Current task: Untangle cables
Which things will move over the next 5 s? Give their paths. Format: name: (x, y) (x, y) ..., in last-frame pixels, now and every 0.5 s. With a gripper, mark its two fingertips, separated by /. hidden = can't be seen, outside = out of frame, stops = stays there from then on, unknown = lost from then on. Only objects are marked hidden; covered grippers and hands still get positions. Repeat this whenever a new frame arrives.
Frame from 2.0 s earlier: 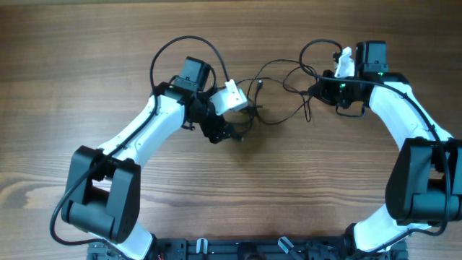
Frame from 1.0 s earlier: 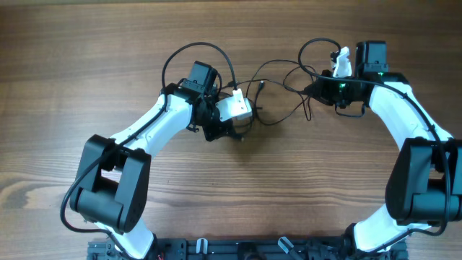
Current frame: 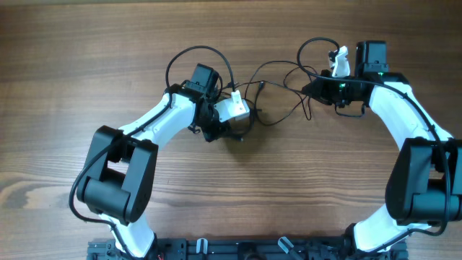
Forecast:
thick black USB cable: (249, 108) (242, 104) (236, 103) (229, 106) (216, 110) (222, 104) (231, 97) (242, 89) (261, 76) (253, 73) (249, 80)
thin black cable bundle: (283, 94) (273, 90) (259, 88) (240, 91) (221, 102) (232, 97) (246, 90) (263, 83) (287, 74) (280, 80) (272, 92)
robot's left gripper: (228, 127)/(230, 132) (222, 111)/(222, 111) (216, 82)/(216, 82) (209, 71)/(209, 71) (190, 65)/(191, 65) (190, 66)/(190, 66) (175, 62)/(175, 62) (162, 56)/(162, 56) (146, 50)/(172, 63) (179, 62)/(200, 75) (197, 60)/(215, 76)
robot's right gripper: (303, 90)/(304, 90) (307, 92)/(308, 92) (300, 93)/(316, 101) (260, 99)/(273, 101) (232, 98)/(248, 98) (202, 117)/(216, 116) (228, 106)/(228, 107) (284, 97)/(284, 97) (286, 97)/(287, 97) (275, 92)/(275, 92) (270, 100)/(270, 101)

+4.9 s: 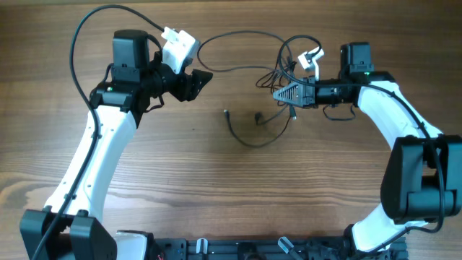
thick black USB cable: (251, 77) (243, 88) (232, 97) (231, 96) (228, 99) (217, 107) (208, 114) (211, 113) (208, 114) (209, 115) (213, 116)
thin black cable bundle: (277, 90) (256, 98) (248, 98) (248, 93) (247, 91) (244, 87) (240, 83) (230, 84) (227, 90) (230, 94) (230, 103)
robot's left gripper: (194, 60)/(212, 75) (203, 63)/(221, 81) (224, 73)/(238, 89) (226, 75)/(236, 87) (233, 83)/(233, 83) (223, 76)/(223, 76) (202, 67)/(202, 67) (196, 62)/(196, 62) (195, 65)/(196, 65) (201, 69)/(202, 69) (214, 71)/(214, 71)
robot's right gripper: (274, 96)/(274, 96) (252, 107)/(253, 107) (243, 109)/(243, 109) (243, 106)/(243, 106) (243, 104)/(243, 104) (258, 103)/(265, 104) (263, 95)/(291, 103) (256, 92)/(270, 95) (239, 86)/(254, 88) (237, 79)/(251, 80) (230, 88)/(243, 88)

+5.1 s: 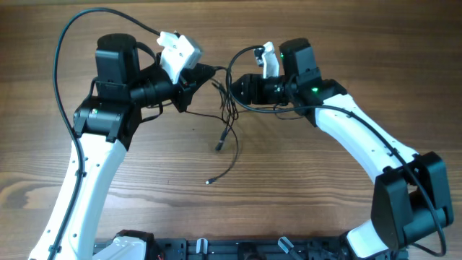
thick black USB cable: (214, 116) (213, 113) (211, 109) (209, 106) (209, 106) (209, 106) (209, 104) (209, 104) (206, 99) (198, 89) (189, 79)
thin black cable bundle: (230, 105) (230, 103) (228, 98) (227, 94) (227, 94) (227, 93) (226, 90) (225, 88) (234, 90) (255, 97) (276, 103)
robot's left gripper: (214, 70)/(214, 70) (212, 64)/(212, 64) (206, 60)/(206, 60) (203, 59)/(203, 59) (203, 58)/(203, 58) (203, 58)/(203, 58) (203, 60)/(204, 60) (204, 61)/(204, 61) (204, 62)/(205, 62) (176, 53)/(176, 53) (158, 51)/(158, 51)
robot's right gripper: (228, 90)/(241, 90) (234, 91)/(234, 91) (245, 100)/(245, 100) (230, 99)/(243, 96) (231, 100)/(242, 98) (234, 96)/(246, 94) (232, 92)/(243, 91) (233, 90)/(237, 89) (244, 89)/(244, 89) (301, 84)/(301, 84) (323, 82)/(323, 83)

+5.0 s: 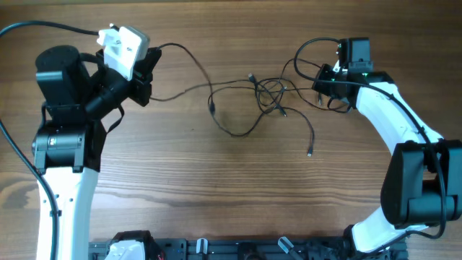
thick black USB cable: (189, 79) (181, 77) (174, 74) (169, 76) (173, 82) (177, 87) (184, 103) (193, 124) (195, 129) stops
thin black cable bundle: (276, 103) (281, 104) (285, 104) (290, 105) (289, 104) (288, 103) (287, 103) (287, 103) (284, 103) (280, 102) (290, 101)
robot's left gripper: (158, 51)/(158, 51) (131, 50)/(131, 50) (122, 49)/(122, 49) (97, 50)/(97, 50) (106, 51)/(106, 51) (158, 56)/(158, 56) (218, 72)/(219, 73) (211, 62)/(222, 74) (156, 40)/(173, 46) (108, 47)/(127, 49) (108, 51)/(129, 53)
robot's right gripper: (323, 82)/(323, 83) (336, 83)/(337, 83) (346, 85)/(346, 85) (353, 87)/(353, 87) (342, 84)/(343, 84) (325, 81)/(326, 81) (325, 81)/(326, 81) (322, 82)/(322, 82) (294, 91)/(305, 92) (258, 106)/(274, 104) (245, 119)/(263, 115)

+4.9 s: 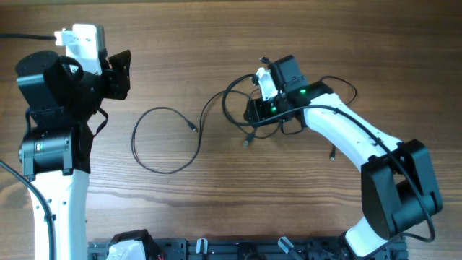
robot's left gripper: (108, 51)/(129, 53) (109, 51)/(129, 53) (110, 53)/(129, 54) (119, 66)/(137, 67) (138, 71)/(151, 73) stops
robot's right gripper: (245, 117)/(262, 113) (231, 129)/(249, 124) (214, 120)/(236, 116) (208, 119)/(235, 117) (197, 106)/(225, 106) (195, 109)/(221, 109) (195, 108)/(221, 109) (197, 110)/(223, 111) (200, 119)/(225, 112) (202, 126)/(226, 114) (195, 145)/(218, 127)

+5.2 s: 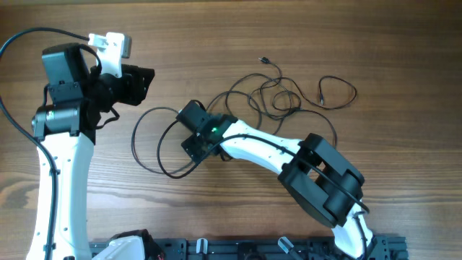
thick black USB cable: (195, 129) (199, 127) (207, 122) (216, 116) (217, 116) (217, 116) (217, 116) (220, 114) (228, 108) (237, 101) (242, 97)
thin black cable bundle: (290, 101) (290, 101) (293, 98) (299, 93) (302, 92) (302, 92) (302, 92) (301, 93) (298, 95) (295, 96) (293, 97)
robot's right gripper: (193, 149)/(216, 130) (201, 144)/(214, 135) (222, 125)/(222, 124) (247, 107)/(248, 107) (234, 108)/(254, 101) (227, 102)/(247, 95) (231, 92)/(250, 87) (243, 88)/(243, 88) (220, 92)/(220, 92) (241, 42)/(242, 42) (291, 3)/(291, 2)

